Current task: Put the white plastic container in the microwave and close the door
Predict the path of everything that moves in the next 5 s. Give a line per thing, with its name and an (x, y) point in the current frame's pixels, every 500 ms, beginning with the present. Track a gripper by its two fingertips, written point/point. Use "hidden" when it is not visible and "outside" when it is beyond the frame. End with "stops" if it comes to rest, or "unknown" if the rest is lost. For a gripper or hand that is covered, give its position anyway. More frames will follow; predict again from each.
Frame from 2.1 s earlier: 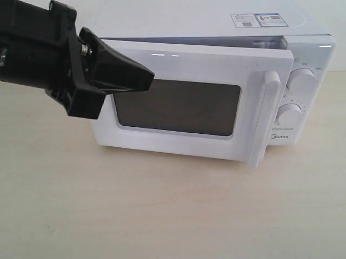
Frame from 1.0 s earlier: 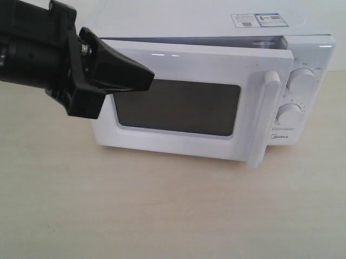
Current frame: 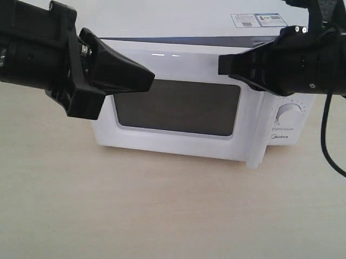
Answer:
white microwave door: (185, 99) (185, 99) (183, 96) (180, 93) stops
robot's left gripper: (153, 80)/(155, 82) (153, 80)/(155, 81) (153, 79)/(155, 80) (153, 78)/(155, 80) (152, 75)/(154, 77) (152, 75)/(154, 77) (152, 75)/(154, 77) (153, 74)/(155, 76) (153, 74)/(155, 76) outside outside
robot's right gripper: (229, 66)/(230, 66) (226, 55)/(226, 55) (230, 62)/(230, 62) (231, 57)/(231, 57) (227, 59)/(227, 59) (228, 55)/(228, 55) (248, 47)/(248, 47) (303, 4)/(304, 4) outside stops

